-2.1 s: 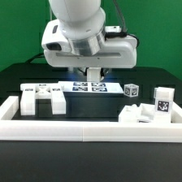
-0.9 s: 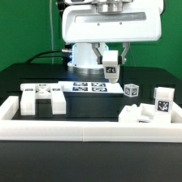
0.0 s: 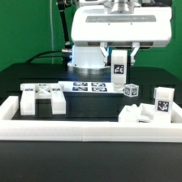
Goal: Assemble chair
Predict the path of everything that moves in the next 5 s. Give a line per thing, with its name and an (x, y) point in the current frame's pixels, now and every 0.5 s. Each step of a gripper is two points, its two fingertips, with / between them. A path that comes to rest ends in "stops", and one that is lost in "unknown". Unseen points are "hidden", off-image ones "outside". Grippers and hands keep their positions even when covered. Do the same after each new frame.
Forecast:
white chair leg: (119, 70) (123, 77) (126, 83) (130, 91) (130, 91) (134, 91) (136, 91) (134, 94) (133, 96) (133, 96) (131, 97)
gripper: (112, 64)/(126, 65) (117, 68)/(133, 68) (116, 84)/(131, 85) (122, 87)/(136, 88) (121, 87)/(136, 88) (128, 87)/(143, 88) (128, 87)/(143, 88) (126, 90)/(141, 91) (125, 94)/(140, 95) (125, 98)/(140, 99) (117, 99)/(147, 101)

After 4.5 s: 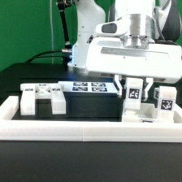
white chair leg: (133, 96) (131, 97) (129, 98) (129, 98) (129, 98) (129, 98) (129, 98) (129, 98) (129, 98) (130, 98) (135, 99)
white chair seat: (148, 116) (148, 116) (148, 115) (148, 115) (148, 115) (148, 115) (148, 115) (147, 115) (146, 115) (148, 116) (153, 116)
white chair leg: (167, 104) (167, 104) (167, 104) (167, 104) (167, 104) (167, 104) (167, 104) (166, 104) (165, 103) (167, 105) (173, 104)
gripper: (125, 98)/(140, 99) (117, 99)/(147, 101) (117, 93)/(149, 96) (117, 81)/(149, 83) (116, 84)/(149, 84) (114, 84)/(146, 83) (112, 87)/(145, 87) (114, 87)/(141, 87) (120, 87)/(136, 87) (122, 86)/(137, 88) (130, 86)/(142, 90)

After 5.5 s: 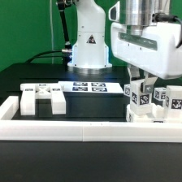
gripper: (137, 87)/(145, 91) (141, 87)/(144, 91) (134, 83)/(152, 93) (126, 87)/(154, 93) (122, 89)/(156, 91) (125, 90)/(152, 91) (131, 90)/(146, 91) (131, 91)/(145, 93) (136, 91)/(145, 94) (137, 91)/(142, 95) (136, 89)/(145, 95)

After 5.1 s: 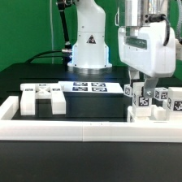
gripper: (137, 89)/(146, 95) (131, 88)/(157, 94) (128, 90)/(163, 93) (124, 91)/(159, 91) (131, 91)/(151, 91) (133, 91)/(148, 92) (135, 91)/(146, 93) (137, 91)/(143, 94) (139, 91)/(142, 94) (134, 86)/(154, 91) (128, 88)/(159, 92)

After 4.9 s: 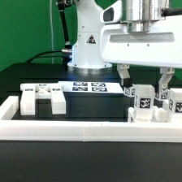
white chair leg: (144, 104) (144, 104) (143, 103) (140, 103) (142, 103) (144, 104) stops
gripper: (129, 87)/(158, 91) (125, 90)/(159, 92) (125, 90)/(155, 92) (132, 91)/(148, 92) (136, 90)/(149, 92) (139, 91)/(147, 94) (142, 91)/(144, 94) (140, 90)/(151, 95) (135, 90)/(158, 95) (132, 91)/(165, 94) (129, 92)/(164, 94)

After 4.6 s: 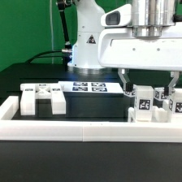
gripper: (132, 91)/(165, 94) (129, 92)/(164, 93) (129, 92)/(158, 93) (136, 92)/(152, 93) (138, 92)/(152, 94) (141, 92)/(150, 94) (137, 91)/(154, 96) (129, 91)/(161, 95) (126, 92)/(161, 95) (125, 93)/(157, 94) (133, 93)/(149, 94)

